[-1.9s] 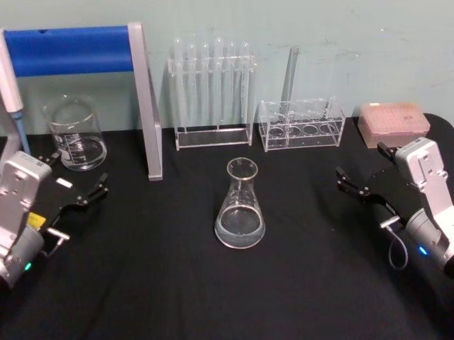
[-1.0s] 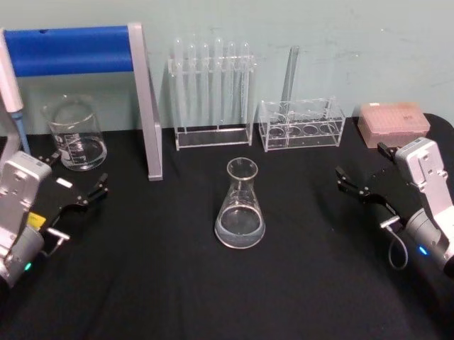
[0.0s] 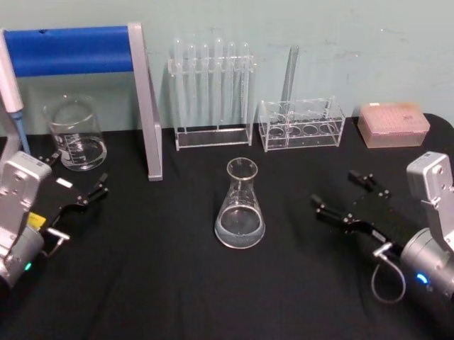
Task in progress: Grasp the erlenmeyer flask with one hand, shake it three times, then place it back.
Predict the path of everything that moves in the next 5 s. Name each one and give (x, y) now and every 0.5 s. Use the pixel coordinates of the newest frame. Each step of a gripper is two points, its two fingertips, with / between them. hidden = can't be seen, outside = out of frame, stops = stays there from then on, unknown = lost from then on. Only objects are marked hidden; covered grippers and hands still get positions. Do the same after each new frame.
glass erlenmeyer flask: (240, 205) (240, 205) (240, 205) (240, 205) (240, 205) (240, 205) (241, 204) (240, 187) (241, 171) (233, 173) (205, 192)
robot's right gripper: (315, 198)/(351, 175) (272, 217)/(305, 190) (242, 209)/(274, 181) (224, 194)/(256, 167) (221, 184)/(253, 159) (222, 183)/(251, 161) (229, 178)/(244, 166) (226, 160)/(242, 148) (230, 138)/(246, 126) (228, 138)/(245, 126) (177, 166)/(193, 150)

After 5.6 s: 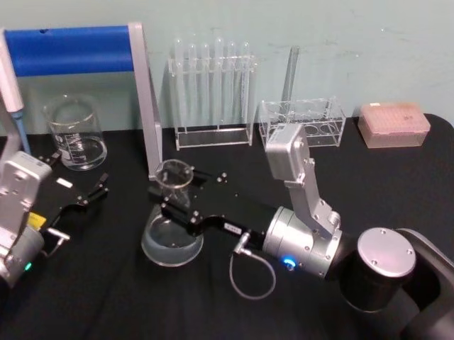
glass erlenmeyer flask: (172, 215) (236, 172) (285, 150) (287, 149) (223, 178) (187, 208) (218, 186) (273, 156) (292, 149) (244, 169) (204, 191)
robot's right gripper: (154, 189)/(169, 171) (224, 141)/(241, 129) (286, 117)/(304, 109) (276, 119)/(294, 111) (206, 151)/(223, 138) (169, 181)/(185, 166) (206, 155)/(222, 142) (272, 122)/(290, 114) (284, 118)/(303, 110) (231, 138)/(248, 128) (188, 164)/(204, 150)

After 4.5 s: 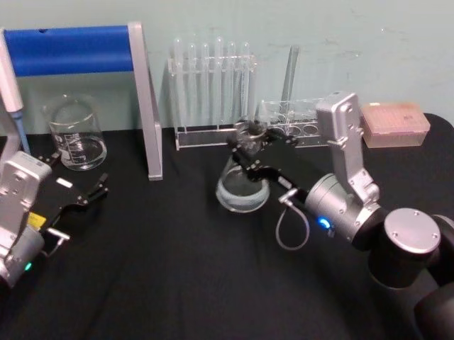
glass erlenmeyer flask: (244, 169) (204, 191) (192, 203) (227, 176) (272, 154) (276, 151) (247, 163) (235, 174) (232, 185) (231, 198) (231, 206)
robot's right gripper: (231, 138)/(248, 128) (188, 164)/(204, 150) (166, 182)/(181, 165) (215, 143)/(231, 131) (274, 117)/(292, 108) (266, 121)/(284, 112) (230, 136)/(247, 124) (221, 142)/(238, 130) (219, 156)/(235, 144) (217, 172)/(233, 160) (217, 179)/(233, 168)

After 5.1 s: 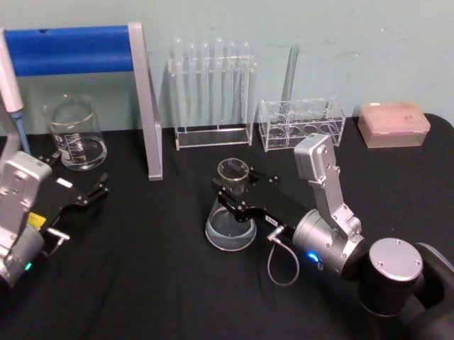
robot's right gripper: (217, 180)/(233, 169) (217, 183)/(232, 172) (217, 183)/(233, 171) (209, 189)/(240, 166) (208, 190)/(242, 165) (224, 201)/(258, 175) (272, 203)/(307, 178) (312, 155)/(353, 132) (306, 148)/(347, 122) stops

